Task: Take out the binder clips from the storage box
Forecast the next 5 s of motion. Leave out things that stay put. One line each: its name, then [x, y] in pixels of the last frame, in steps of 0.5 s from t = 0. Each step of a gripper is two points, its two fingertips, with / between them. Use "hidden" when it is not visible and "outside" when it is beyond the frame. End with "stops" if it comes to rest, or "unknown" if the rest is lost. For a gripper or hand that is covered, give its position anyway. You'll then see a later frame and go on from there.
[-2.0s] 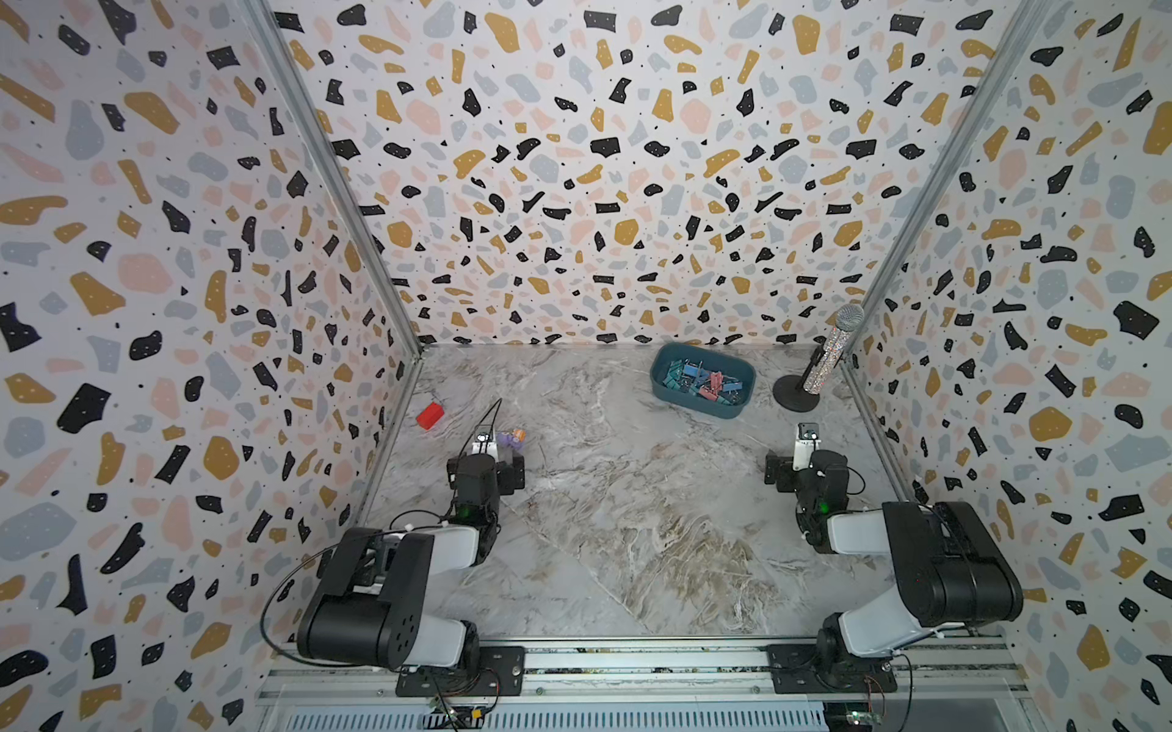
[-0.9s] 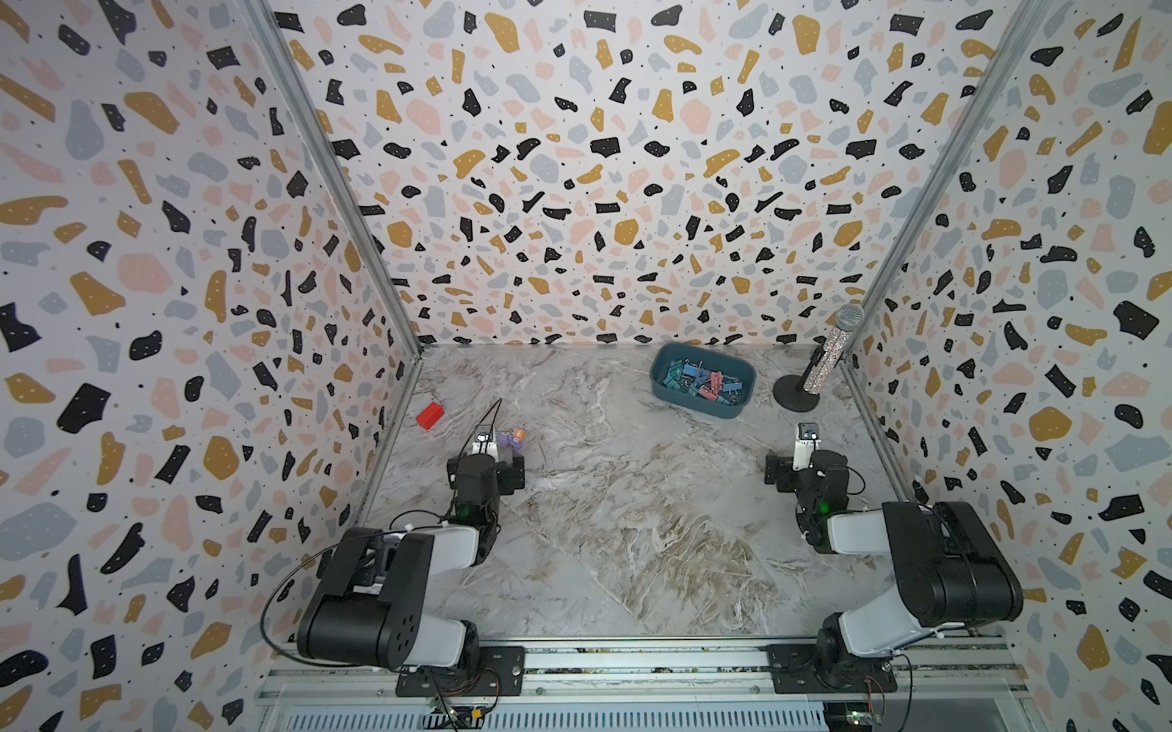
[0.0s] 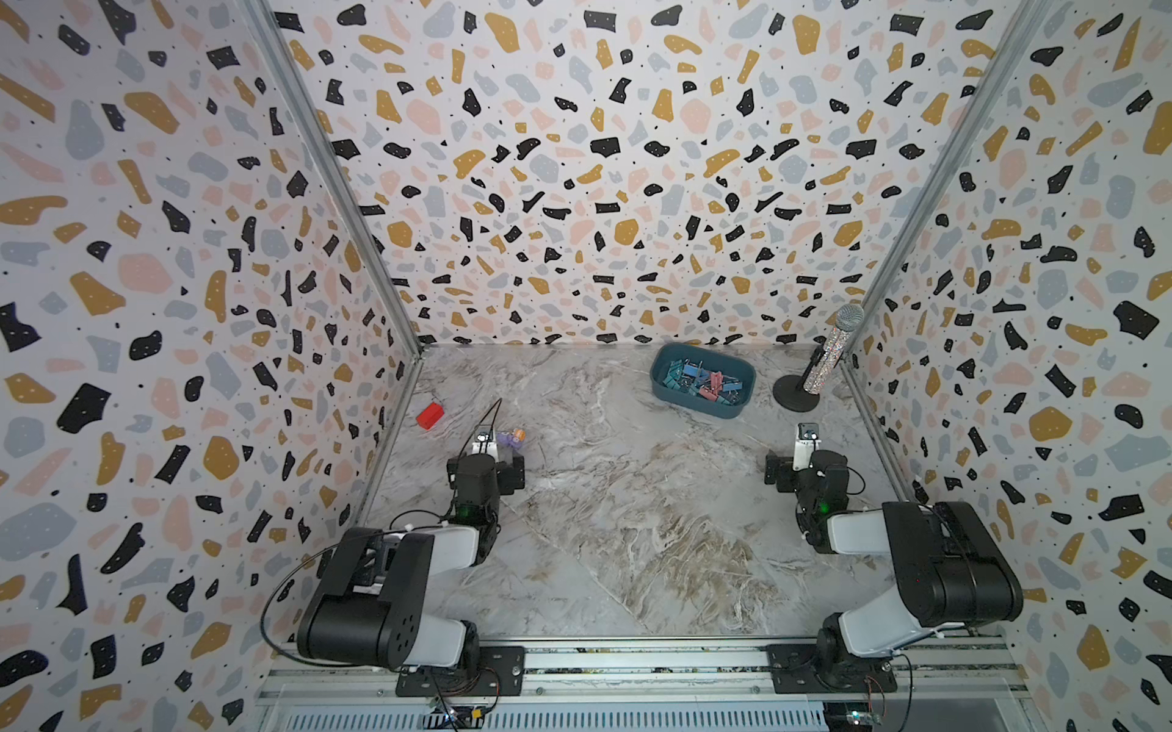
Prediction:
robot's left gripper: [467, 455]/[512, 453] [473, 434]/[517, 435] [535, 421]/[578, 426] [581, 379]/[617, 382] [624, 366]/[653, 372] [637, 372]/[664, 378] [639, 366]/[667, 372] [643, 373]/[666, 376] stops
robot's right gripper: [773, 453]/[819, 453] [773, 453]/[819, 453] [770, 453]/[815, 453] [769, 454]/[814, 453] [770, 454]/[813, 453] [772, 441]/[808, 437] [746, 410]/[777, 404] [730, 408]/[759, 405] [731, 410]/[760, 407] [732, 415]/[761, 412] [728, 394]/[755, 393]

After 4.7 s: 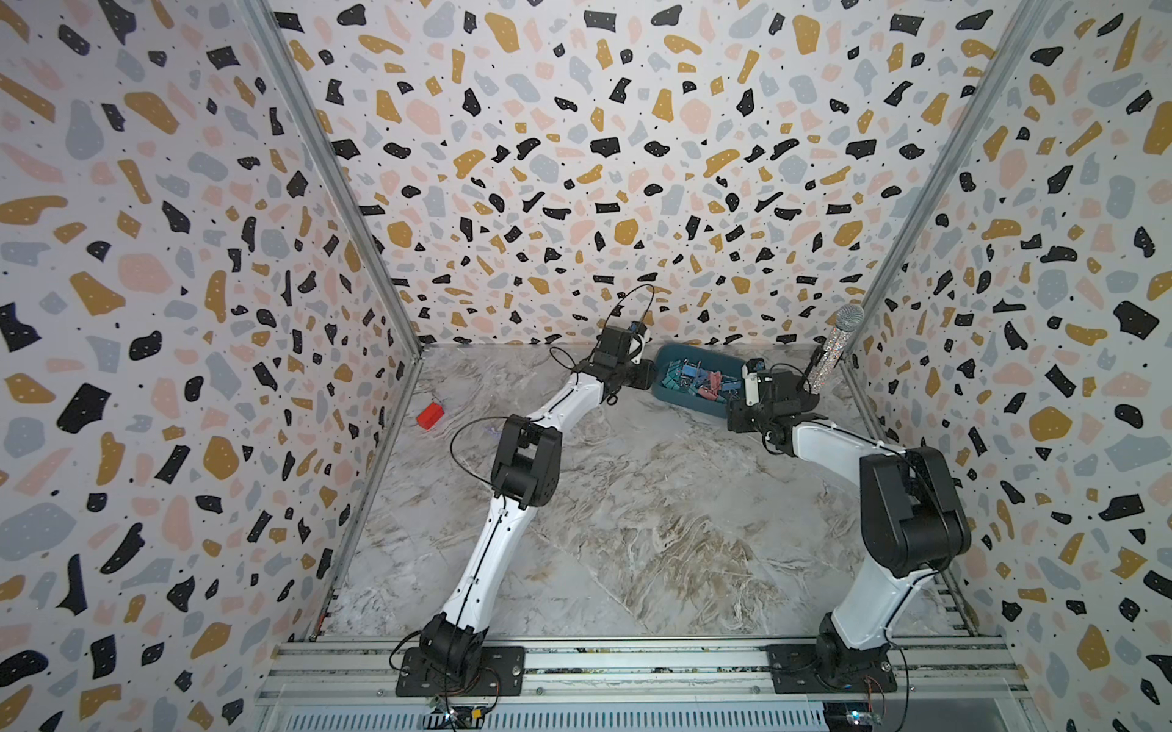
teal storage box: [701, 379] [700, 379] [700, 379] [699, 381] [695, 385] [688, 391] [664, 418] [642, 447] [633, 470] [629, 479] [627, 479]
blue binder clip: [690, 370] [689, 370] [689, 370] [687, 372] [681, 376] [673, 382] [645, 411] [620, 442] [610, 465] stops
blue binder clip: [687, 382] [685, 382] [685, 382] [684, 384] [680, 389] [673, 396] [648, 426] [626, 457] [617, 479] stops
pink binder clip: [707, 381] [707, 381] [707, 381] [706, 382] [702, 385] [695, 391] [670, 416] [648, 443] [639, 464] [636, 473] [634, 474]
robot's left gripper: [649, 370]/[662, 373] [650, 370]/[662, 373] [651, 370]/[661, 373] [651, 374]/[659, 376] [647, 379]/[654, 381] [639, 389]/[645, 391] [622, 408]/[627, 409] [596, 432]/[601, 433] [560, 444]/[571, 446] [539, 468]/[558, 470] [531, 473]/[558, 474]
robot's right gripper: [728, 409]/[756, 407] [732, 395]/[759, 394] [742, 395]/[762, 395] [741, 396]/[752, 396] [738, 397]/[747, 397] [731, 404]/[738, 404] [719, 417]/[726, 416] [690, 441]/[696, 439] [685, 465]/[691, 463] [679, 481]/[692, 478] [661, 490]/[673, 486]

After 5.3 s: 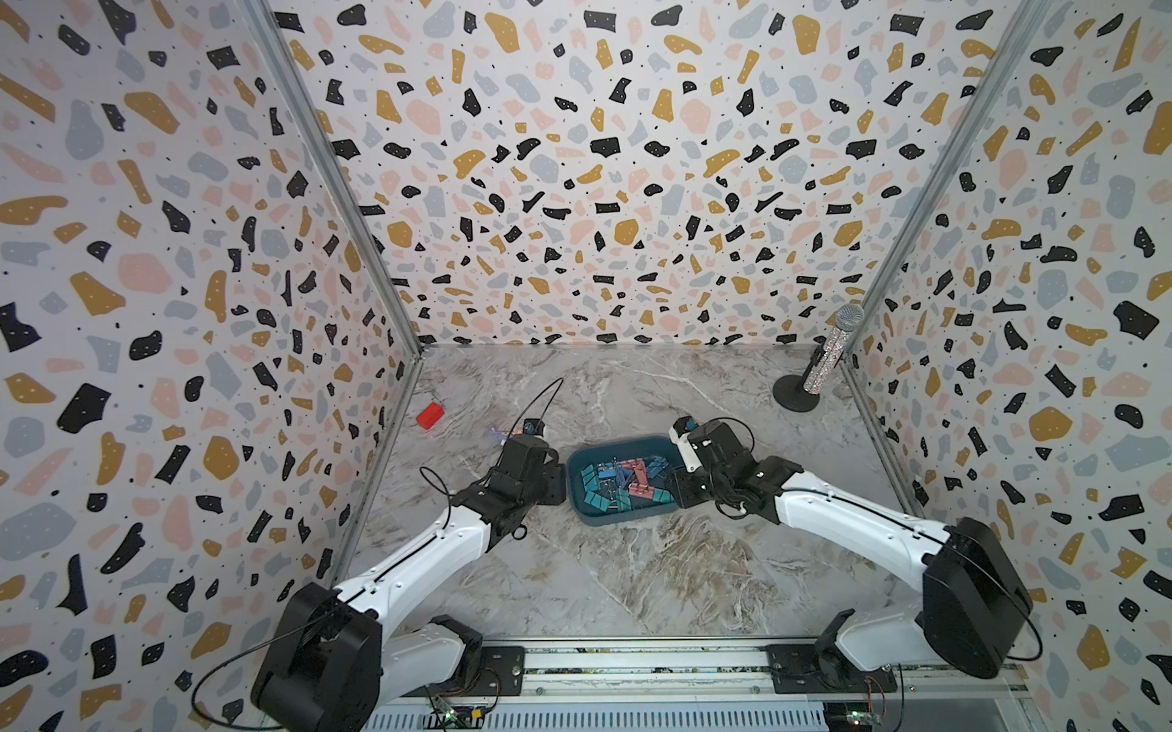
teal storage box: [626, 479] [630, 479] [630, 479] [615, 474] [604, 468] stops
blue binder clip: [606, 470] [608, 470] [608, 470] [596, 464] [586, 457] [586, 457] [586, 457] [586, 457] [585, 457] [586, 449] [606, 433]
blue binder clip: [610, 485] [612, 485] [612, 485] [598, 479] [588, 474] stops
pink binder clip: [634, 474] [635, 474] [635, 474] [623, 470] [611, 465] stops
robot's left gripper: [537, 472]/[564, 473] [556, 472]/[576, 473] [567, 467]/[575, 467] [552, 447]/[558, 447] [541, 443]/[560, 442] [549, 449]/[560, 448] stops
robot's right gripper: [666, 483]/[682, 478] [682, 466]/[699, 461] [656, 463]/[671, 455] [629, 469]/[640, 457] [612, 463]/[621, 448] [592, 463]/[596, 451] [585, 465]/[589, 452] [586, 459]/[589, 450] [585, 450]/[586, 448] [592, 443]/[592, 442] [600, 432]/[601, 430]

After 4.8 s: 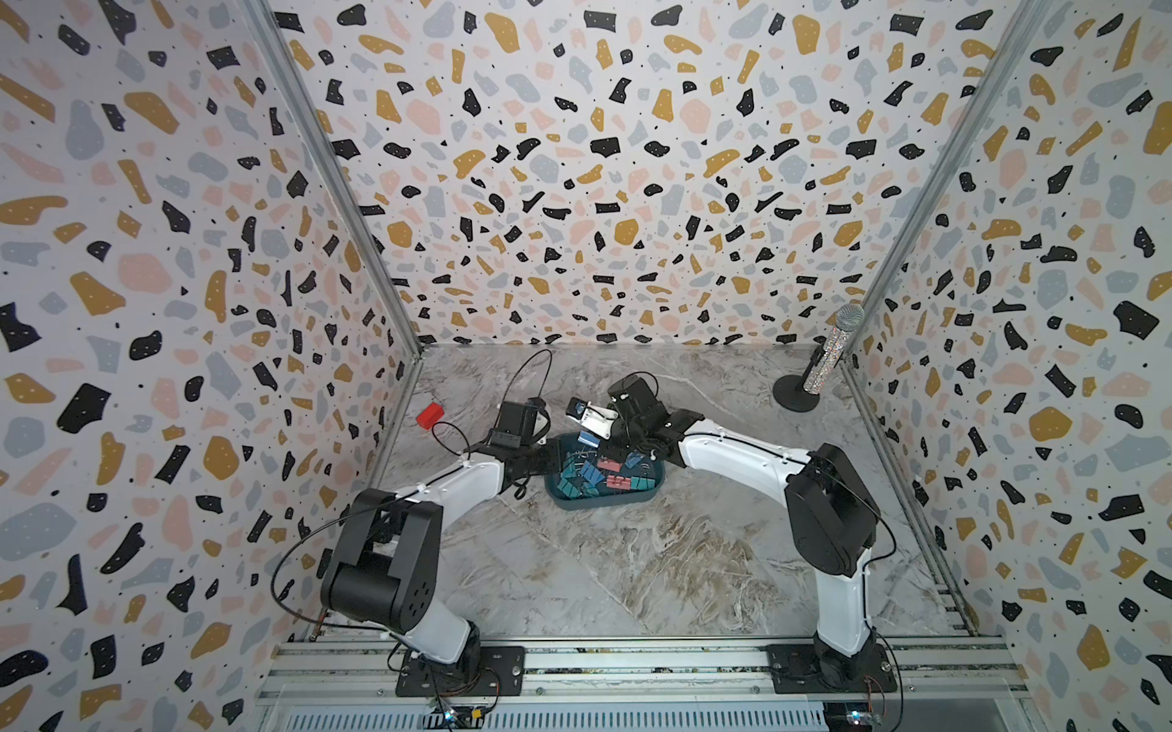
blue binder clip: [588, 439] [627, 426] [661, 415] [678, 417] [681, 423] [683, 426] [683, 426] hidden hidden hidden hidden
robot's right gripper: [593, 432]/[594, 430] [621, 426]/[622, 424] [666, 405]/[666, 403] [685, 412]/[686, 410] [686, 412]/[686, 410] [684, 418]/[685, 417] [682, 424]/[684, 418] [681, 432]/[686, 419] [671, 420]/[678, 406] [611, 446]/[616, 434] [596, 449]/[602, 440]

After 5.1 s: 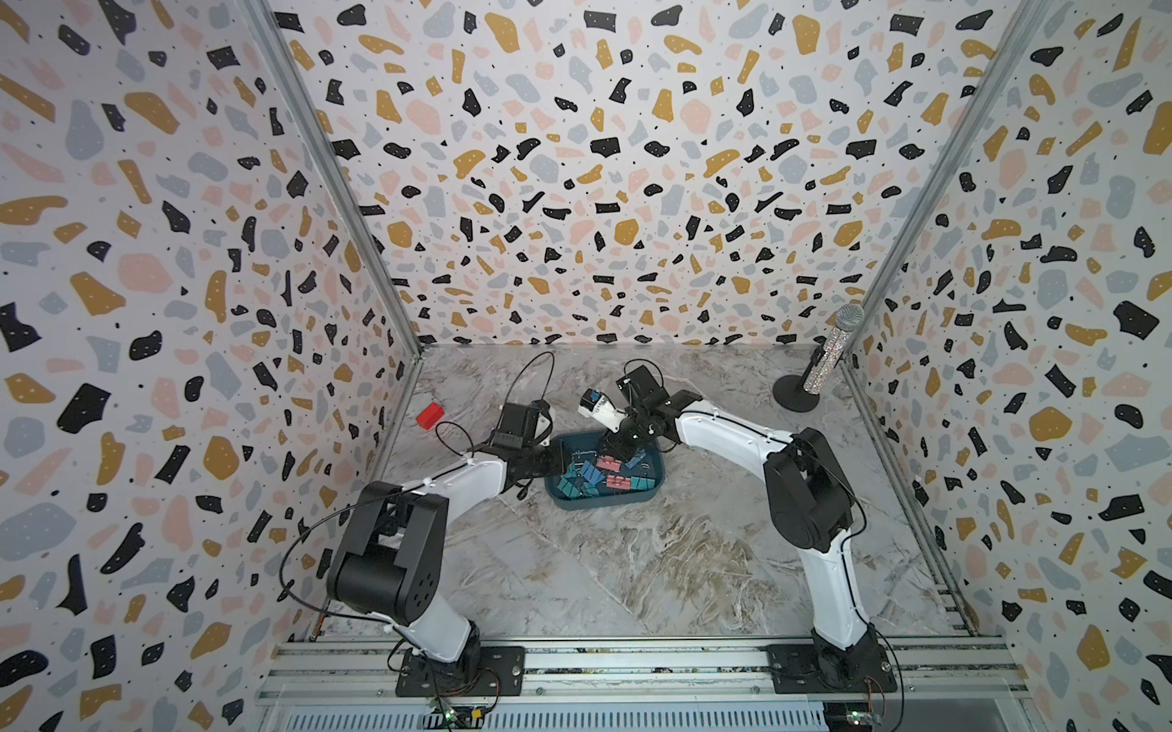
blue binder clip: [590, 474] [590, 474] [590, 474] [594, 460] [601, 440] [639, 411] [667, 407] [691, 411] [709, 417] [709, 425] [709, 429]
robot's right gripper: [596, 451]/[602, 442] [595, 456]/[601, 448] [595, 455]/[596, 454] [597, 443]/[598, 442] [605, 426]/[606, 425] [651, 396]/[651, 395] [690, 393]/[691, 393] [712, 395]/[713, 396] [723, 405]/[724, 406] [724, 415]/[725, 416] [723, 419]/[724, 420]

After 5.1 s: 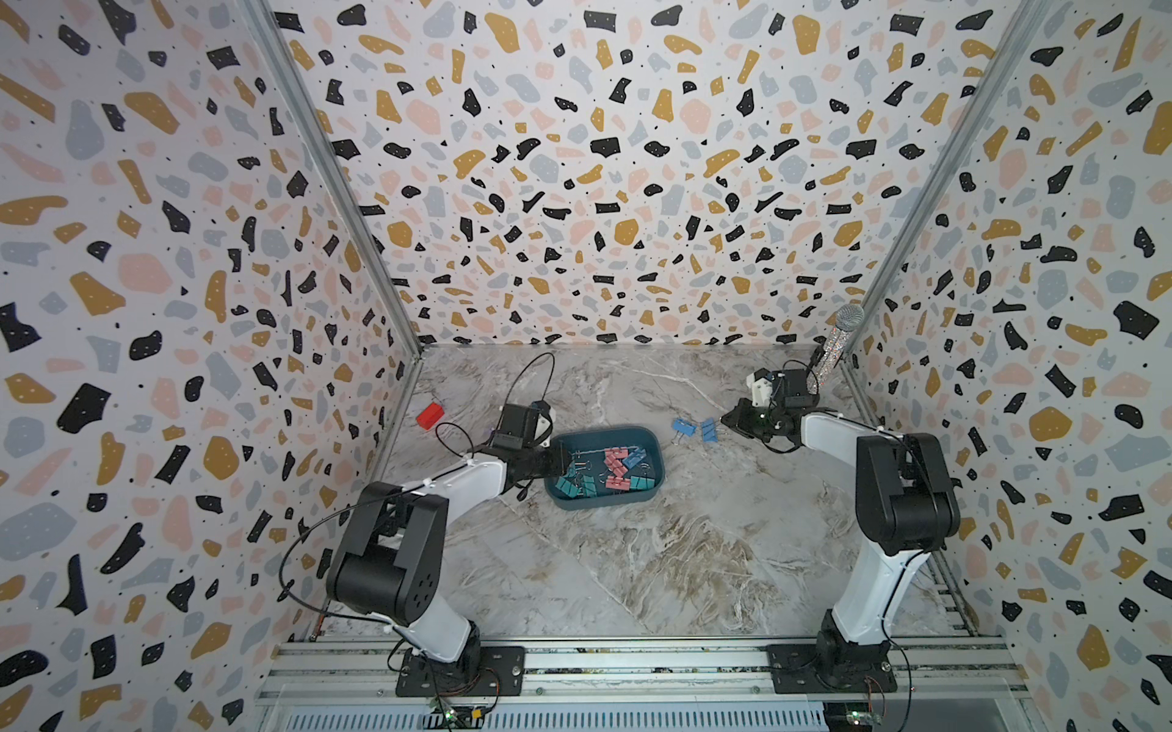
robot's left gripper: [561, 460]/[570, 459] [561, 460]/[570, 459] [561, 460]/[570, 459] [558, 463]/[565, 463] [550, 456]/[561, 455] [533, 469]/[546, 467] stops
robot's right gripper: [723, 419]/[724, 420] [720, 419]/[727, 422] [728, 400]/[738, 403] [650, 438]/[659, 435] [623, 451]/[631, 444] [620, 453]/[628, 445] [610, 464]/[617, 454] [603, 470]/[611, 459] [604, 471]/[611, 461] [607, 460]/[608, 458] [613, 435]/[614, 433]

